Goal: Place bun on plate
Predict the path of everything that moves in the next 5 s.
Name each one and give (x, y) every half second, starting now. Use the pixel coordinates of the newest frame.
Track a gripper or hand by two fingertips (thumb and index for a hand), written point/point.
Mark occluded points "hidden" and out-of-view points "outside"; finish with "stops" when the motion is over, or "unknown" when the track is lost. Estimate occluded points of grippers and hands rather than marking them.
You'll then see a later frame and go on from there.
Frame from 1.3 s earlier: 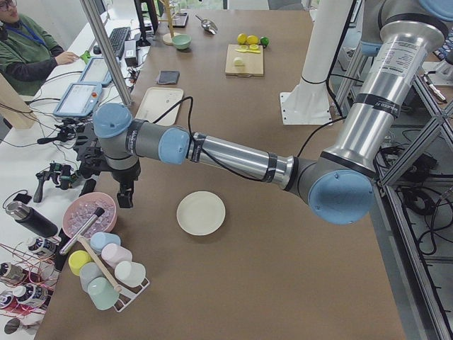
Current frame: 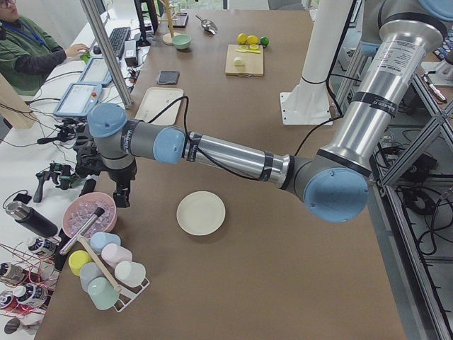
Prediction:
round cream plate: (201, 213) (201, 213) (201, 213) (201, 213) (201, 213) (201, 213) (201, 213) (201, 213) (197, 207) (189, 195) hidden
bystander's hand: (84, 46)/(89, 49) (85, 47)/(90, 51) (85, 49)/(90, 53) (86, 50)/(91, 54) (81, 51)/(86, 55) (73, 51)/(78, 57) (66, 52)/(71, 58) outside outside outside outside
robot's left gripper: (126, 206)/(132, 181) (127, 205)/(132, 181) (131, 201)/(138, 178) (152, 216)/(160, 195) (164, 233)/(174, 213) (171, 235)/(181, 217) (177, 236)/(186, 219) (181, 235)/(190, 220) (187, 230)/(189, 228) (178, 217)/(178, 217) (165, 176)/(166, 175)

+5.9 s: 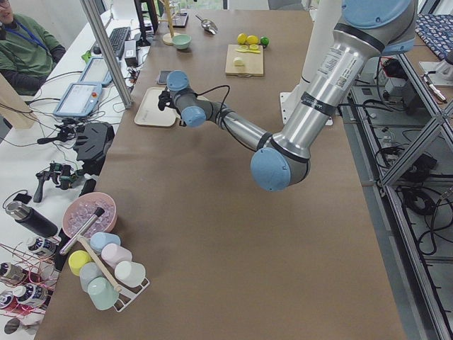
round cream plate: hidden (216, 103) (221, 102) (225, 101) stops
robot's left gripper: (189, 123)/(189, 122) (212, 117)/(212, 116) (223, 111)/(223, 110) (209, 109)/(212, 97) (179, 120)/(184, 103) (154, 141)/(162, 123) (145, 151)/(154, 134) (144, 152)/(153, 135) (142, 155)/(152, 138) stops
robot's right gripper: (194, 0)/outside outside outside (195, 1)/outside (199, 11)/(198, 6) (211, 28)/(210, 23) (228, 46)/(228, 39) (237, 57)/(236, 49) (240, 62)/(238, 53) (240, 62)/(237, 55) (240, 62)/(238, 57)

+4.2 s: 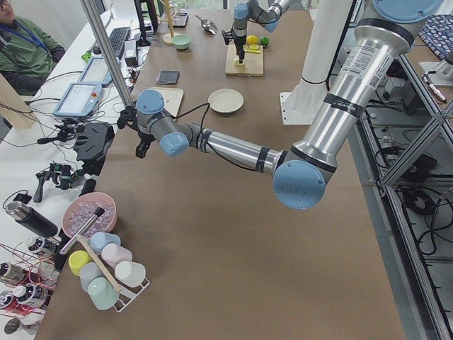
pale yellow bun: (239, 62) (237, 61) (236, 60) (232, 59) (221, 60) (217, 70) (220, 86) (222, 94) (223, 102) stops
robot's left gripper: (142, 156)/(153, 138) (143, 157)/(153, 139) (143, 157)/(153, 139) (142, 156)/(153, 138) (143, 154)/(153, 136) (142, 155)/(153, 137) (137, 151)/(148, 133) (136, 153)/(146, 134) (136, 155)/(146, 136) (128, 162)/(138, 142) (116, 179)/(125, 157)
robot's right gripper: (240, 62)/(237, 54) (240, 62)/(238, 56) (239, 61)/(238, 59) (231, 55)/(230, 54) (219, 57)/(218, 57) (219, 71)/(219, 71) (221, 85)/(220, 85) (224, 90)/(222, 87) (227, 89)/(221, 82) (214, 74)/(209, 68) (196, 42)/(191, 36)

